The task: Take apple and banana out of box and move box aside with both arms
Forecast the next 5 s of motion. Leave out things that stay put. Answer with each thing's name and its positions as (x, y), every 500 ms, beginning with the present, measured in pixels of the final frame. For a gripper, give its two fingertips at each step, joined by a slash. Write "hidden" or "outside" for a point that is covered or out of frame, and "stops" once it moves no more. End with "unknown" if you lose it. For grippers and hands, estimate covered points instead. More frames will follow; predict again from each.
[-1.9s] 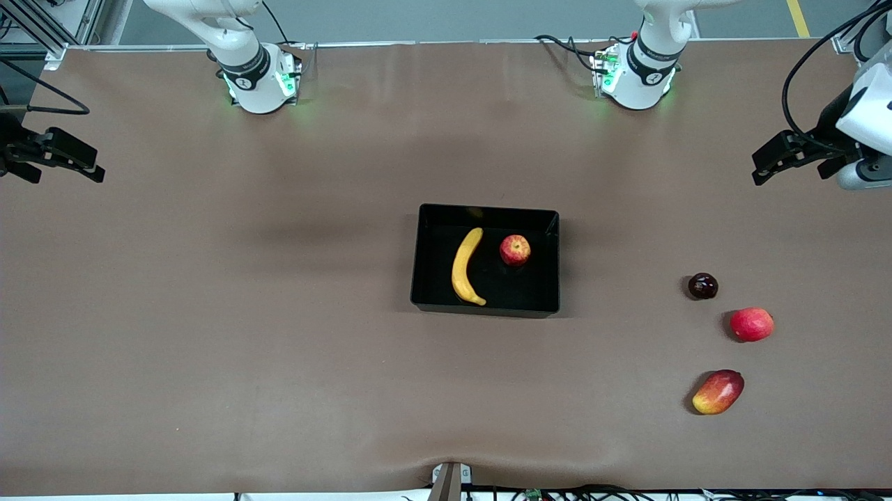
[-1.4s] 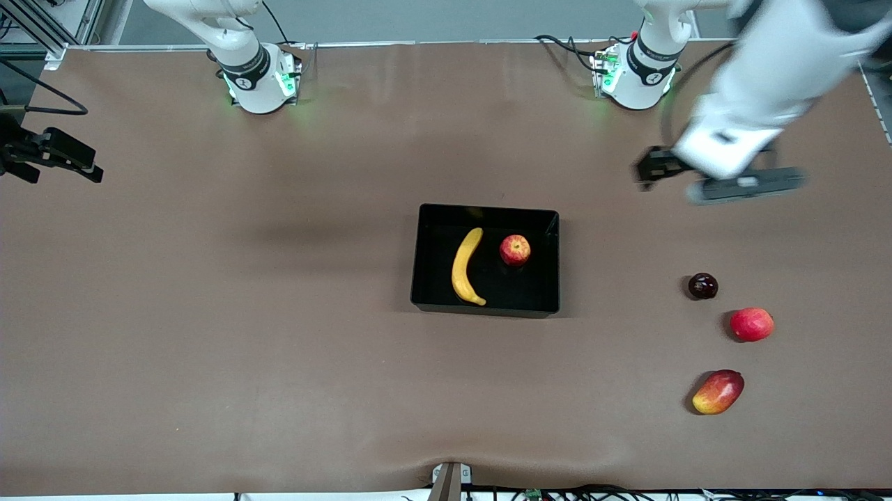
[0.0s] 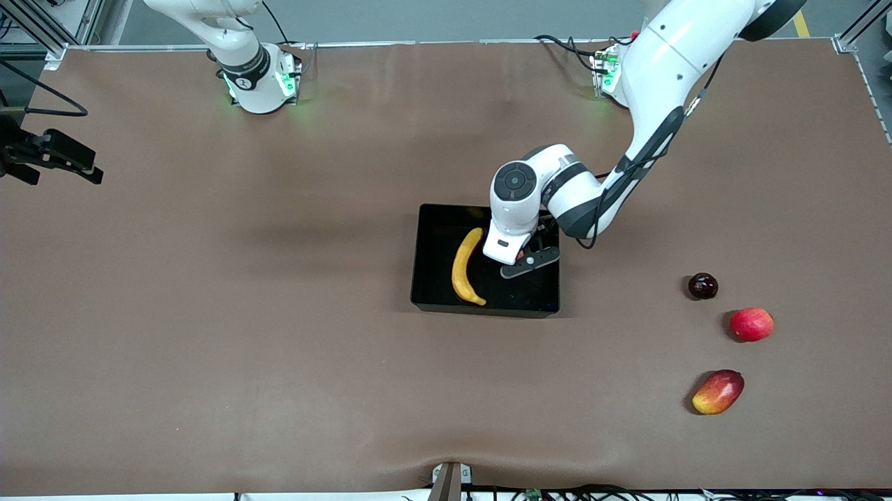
small red apple: (516, 249) (516, 249) hidden (656, 283) (693, 319) (698, 331) (704, 335) hidden hidden hidden (704, 335)
robot's left gripper: (498, 258)/(531, 245) (502, 260)/(525, 251) (536, 269)/(564, 257) (649, 297)/(682, 289) (683, 327)/(710, 318) (687, 338)/(713, 330) (690, 341)/(719, 333) (654, 337)/(694, 329) (542, 284)/(584, 279) (476, 261)/(516, 263) (449, 262)/(485, 265)
robot's right gripper: (40, 179)/(99, 179) (42, 181)/(101, 180) (50, 188)/(107, 187) (51, 188)/(108, 187) (51, 188)/(108, 187) (52, 188)/(109, 187) (57, 192)/(113, 191) (65, 198)/(120, 197) (73, 206)/(126, 205) (90, 216)/(137, 216) (121, 229)/(166, 226)

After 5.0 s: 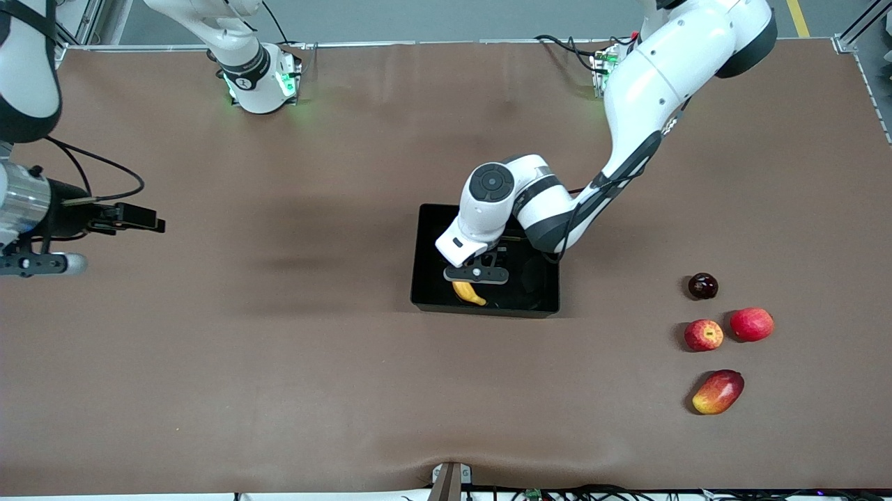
yellow banana: (467, 266) (467, 266) (467, 266) (470, 278) (528, 299) (610, 322) (644, 334) (647, 337) (653, 341) stops
black box: (486, 260) (486, 260) (486, 260) (485, 269) (485, 270) (485, 270) (485, 270) (481, 271) (458, 276) (381, 279) (315, 272)
robot's left gripper: (450, 263)/(487, 265) (443, 261)/(478, 264) (449, 267)/(464, 270) (453, 278)/(467, 280) (499, 297)/(516, 296) (590, 320)/(608, 319) (635, 321)/(651, 325) (631, 328)/(645, 334) (640, 334)/(655, 340) (639, 335)/(677, 347) (647, 309)/(693, 317)
robot's right gripper: (118, 229)/(163, 227) (185, 219)/(231, 220) (226, 222)/(270, 224) (257, 225)/(296, 228) (324, 226)/(363, 231) (367, 256)/(403, 261) (407, 258)/(438, 261) (411, 272)/(415, 272) (388, 272)/(390, 272) (296, 274)/(299, 274) (183, 267)/(186, 267)

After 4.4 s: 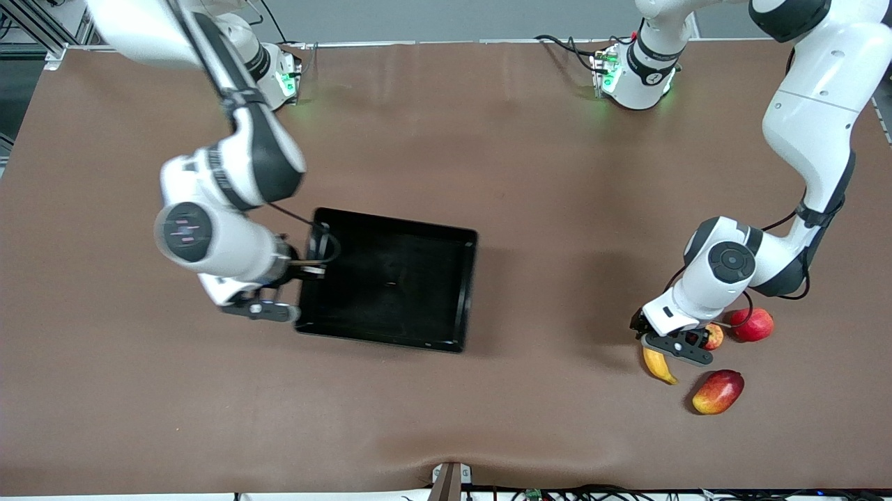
black box: (387, 280) (322, 272) (256, 265) (199, 259) stops
robot's left gripper: (639, 335)/(674, 347) (644, 313)/(689, 322) (682, 264)/(736, 266) (734, 245)/(794, 242) (758, 207)/(820, 200) (770, 172)/(834, 165) (766, 165)/(829, 158) stops
robot's right gripper: (307, 275)/(310, 275) (192, 268)/(194, 268) (132, 261)/(135, 261) (135, 259)/(137, 259) (129, 260)/(144, 260) (62, 290)/(103, 281) (72, 267)/(117, 262) (74, 172)/(128, 177) (77, 163)/(131, 168) (66, 176)/(121, 179) (61, 180)/(117, 178)

